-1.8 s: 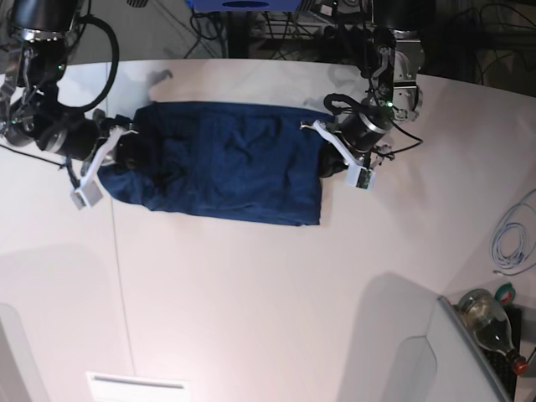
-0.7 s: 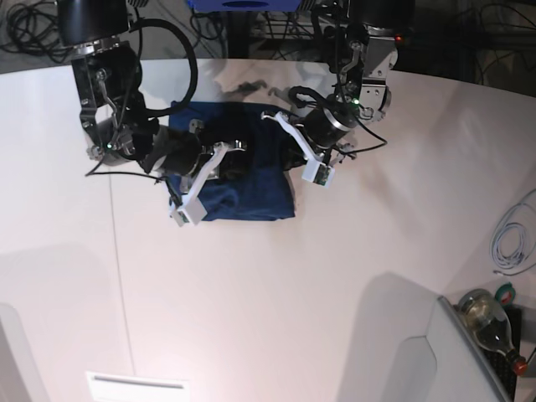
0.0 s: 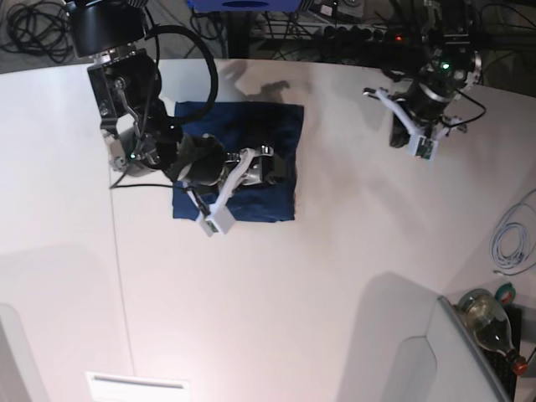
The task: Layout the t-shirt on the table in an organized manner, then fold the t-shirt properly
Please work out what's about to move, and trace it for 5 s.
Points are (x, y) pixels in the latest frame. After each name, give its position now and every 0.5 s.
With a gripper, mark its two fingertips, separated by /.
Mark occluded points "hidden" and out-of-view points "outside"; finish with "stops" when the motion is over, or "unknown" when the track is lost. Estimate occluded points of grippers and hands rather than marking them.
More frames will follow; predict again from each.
robot's left gripper: (388, 148)/(388, 147) (453, 120)/(453, 120) (452, 116)/(452, 116) (451, 116)/(451, 116) (452, 115)/(452, 115) (454, 122)/(454, 122) (453, 117)/(453, 117) (454, 119)/(453, 119) (452, 119)/(451, 119) (451, 119)/(451, 119) (339, 157)/(339, 157)
robot's right gripper: (280, 182)/(252, 186) (299, 197)/(276, 203) (197, 189)/(196, 189) (228, 192)/(227, 192) (287, 216)/(286, 216) (274, 162)/(273, 162) (302, 138)/(301, 138) (301, 150)/(300, 150) (199, 127)/(198, 127) (211, 179)/(210, 179) (205, 206)/(204, 206)

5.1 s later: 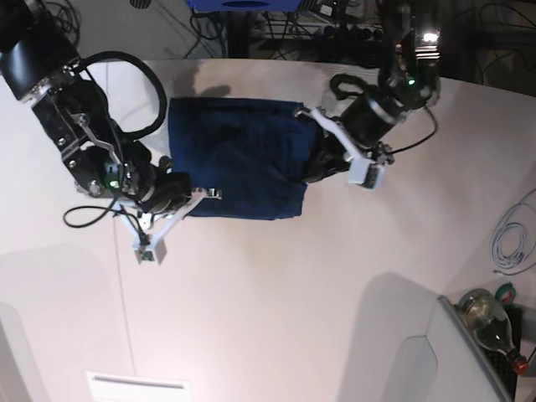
dark blue t-shirt: (240, 158) (239, 158) (239, 157) (239, 157) (239, 156) (239, 156) (237, 156) (231, 159) (233, 160) (220, 147) (213, 149)
robot's left gripper: (312, 173)/(312, 173) (292, 136)/(292, 135) (296, 135)/(296, 135) (295, 134)/(295, 134) (299, 154)/(299, 154) (345, 171)/(307, 163) (313, 165)/(284, 161) (280, 168)/(276, 167) (272, 189)/(271, 184) (236, 188)/(235, 184) (223, 187)/(223, 182)
robot's right gripper: (190, 214)/(189, 214) (176, 209)/(175, 209) (190, 224)/(190, 224) (185, 206)/(184, 206) (192, 208)/(191, 208) (151, 192)/(151, 192) (148, 184)/(147, 184) (97, 158)/(96, 157) (92, 138)/(91, 137) (104, 138)/(103, 137) (107, 135)/(107, 134)

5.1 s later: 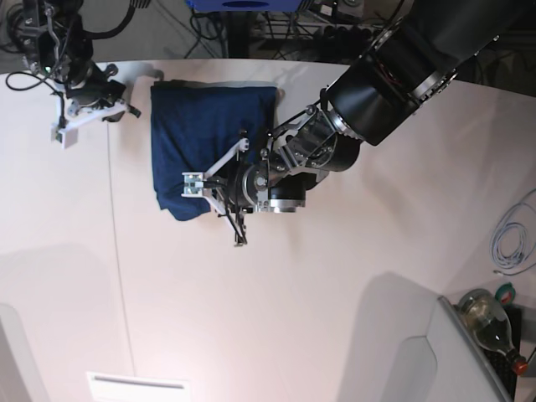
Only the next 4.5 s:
robot's left gripper: (218, 189)/(218, 185) (212, 194)/(213, 189) (203, 217)/(209, 185) (210, 248)/(217, 213) (243, 164)/(243, 164) (244, 113)/(244, 113) (312, 113)/(312, 113) (316, 5)/(316, 5) outside outside
robot's right gripper: (113, 125)/(113, 125) (118, 123)/(117, 123) (117, 123)/(116, 123) (118, 122)/(117, 121) (138, 121)/(137, 121) (162, 117)/(161, 116) (104, 78)/(103, 78) outside outside outside

